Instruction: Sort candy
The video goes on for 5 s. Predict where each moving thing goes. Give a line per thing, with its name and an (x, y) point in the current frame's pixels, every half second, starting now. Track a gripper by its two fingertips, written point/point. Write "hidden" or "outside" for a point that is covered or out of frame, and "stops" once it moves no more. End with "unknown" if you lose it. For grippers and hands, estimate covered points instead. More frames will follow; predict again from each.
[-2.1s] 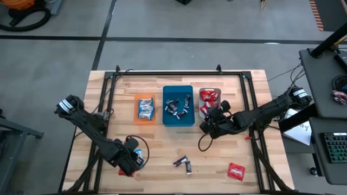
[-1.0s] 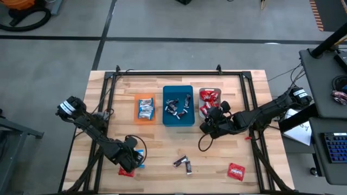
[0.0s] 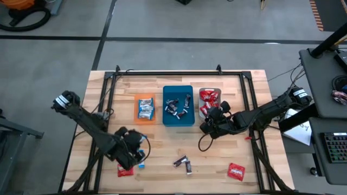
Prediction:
blue and white candy bar: (139, 144) (144, 121) (145, 113) (145, 112) stops
robot's left gripper: (140, 141)/(140, 142) (143, 111)/(144, 112) (139, 98)/(139, 99) (143, 97)/(144, 98) (143, 97)/(145, 100) (146, 100)/(148, 103) (157, 120)/(158, 124) (160, 122)/(161, 126) (162, 123)/(163, 127) stops
robot's right gripper: (203, 112)/(206, 109) (203, 112)/(206, 109) (203, 112)/(206, 110) (203, 112)/(206, 110) (203, 112)/(205, 110) (203, 116)/(205, 114) (202, 128)/(203, 126) (201, 140)/(202, 138) (209, 155)/(210, 153) (233, 178)/(234, 177) (234, 174)/(236, 172)

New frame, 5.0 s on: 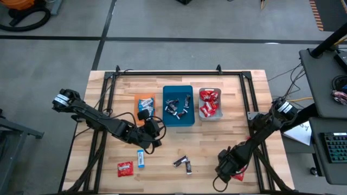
red Skittles packet: (236, 172) (236, 172) (235, 172) (232, 160) (230, 147) (225, 140) (217, 140) (208, 141) stops
robot's left gripper: (163, 121)/(164, 125) (163, 121)/(164, 125) (163, 121)/(165, 125) (163, 121)/(165, 125) (163, 121)/(165, 125) (164, 122)/(166, 125) (166, 124)/(168, 127) (171, 128)/(172, 132) (184, 135)/(184, 136) (196, 136)/(196, 136) (199, 137)/(199, 137)
robot's right gripper: (234, 174)/(236, 172) (234, 177)/(239, 172) (229, 173)/(233, 168) (228, 167)/(228, 167) (216, 152)/(216, 152) (227, 148)/(227, 148) (223, 138)/(223, 138) (202, 139)/(202, 139) (213, 134)/(213, 134) (217, 132)/(217, 132) (217, 137)/(218, 135)

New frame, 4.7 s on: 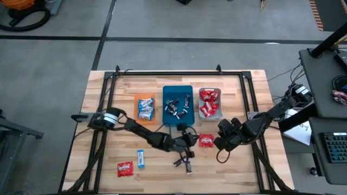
red Skittles packet: (206, 140) (206, 140) (207, 140) (205, 140) (203, 139) (202, 137) (201, 130) (203, 118) (207, 107) stops
robot's left gripper: (199, 136)/(199, 136) (200, 143)/(200, 143) (200, 141)/(200, 141) (198, 141)/(198, 141) (197, 141)/(197, 141) (196, 143)/(196, 143) (197, 140)/(197, 140) (178, 125)/(178, 125) (165, 128)/(165, 128) (164, 131)/(164, 131) (149, 153)/(149, 153)
robot's right gripper: (218, 133)/(218, 133) (215, 141)/(218, 137) (212, 141)/(217, 136) (207, 142)/(212, 138) (204, 143)/(207, 139) (205, 140)/(205, 140) (204, 135)/(204, 135) (205, 113)/(205, 113) (214, 102)/(215, 101) (212, 102)/(215, 100) (205, 112)/(207, 110)

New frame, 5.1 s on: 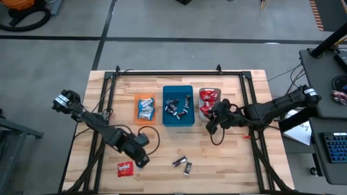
robot's left gripper: (145, 154)/(145, 154) (139, 154)/(141, 156) (139, 154)/(145, 159) (141, 154)/(145, 159) (143, 156)/(144, 158) (148, 155)/(148, 156) (146, 156)/(147, 158) (142, 155)/(144, 160) stops

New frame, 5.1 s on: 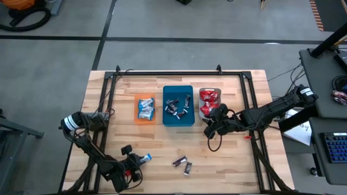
blue and white candy bar: (143, 160) (146, 159) (148, 137) (142, 114) (138, 99) (140, 99) (140, 99) (145, 102) stops
robot's left gripper: (144, 158)/(145, 160) (147, 158)/(148, 160) (150, 139)/(151, 141) (143, 104)/(144, 106) (140, 98)/(142, 100) (141, 98)/(143, 99) (141, 96)/(145, 98) (144, 98)/(149, 101) (150, 126)/(153, 132) (153, 138)/(155, 144) (156, 141)/(158, 146)
robot's right gripper: (203, 119)/(204, 117) (203, 119)/(204, 117) (202, 119)/(203, 117) (202, 119)/(203, 117) (202, 119)/(203, 117) (202, 119)/(204, 117) (202, 119)/(204, 117) (202, 120)/(203, 118) (193, 142)/(193, 139) (183, 155)/(182, 150) (179, 164)/(178, 156)

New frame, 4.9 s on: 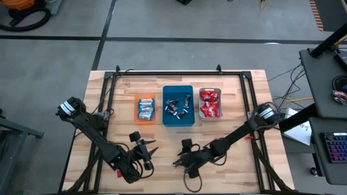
dark brown chocolate bar: (179, 161) (179, 161) (179, 161) (179, 160) (175, 150) (173, 118) (174, 103) (177, 100) (179, 97) stops
robot's left gripper: (156, 141)/(158, 146) (156, 141)/(158, 146) (156, 141)/(158, 146) (156, 141)/(158, 146) (155, 138)/(158, 143) (153, 139)/(155, 145) (153, 138)/(154, 144) (152, 141)/(153, 147) (131, 165)/(132, 171) (124, 164)/(126, 174) (122, 165)/(124, 175)
robot's right gripper: (179, 163)/(178, 156) (180, 165)/(179, 157) (180, 163)/(179, 157) (180, 160)/(179, 158) (176, 154)/(175, 152) (171, 120)/(171, 118) (175, 96)/(177, 93) (176, 101)/(179, 96) (183, 131)/(183, 125) (197, 106)/(200, 100) (206, 102)/(210, 97)

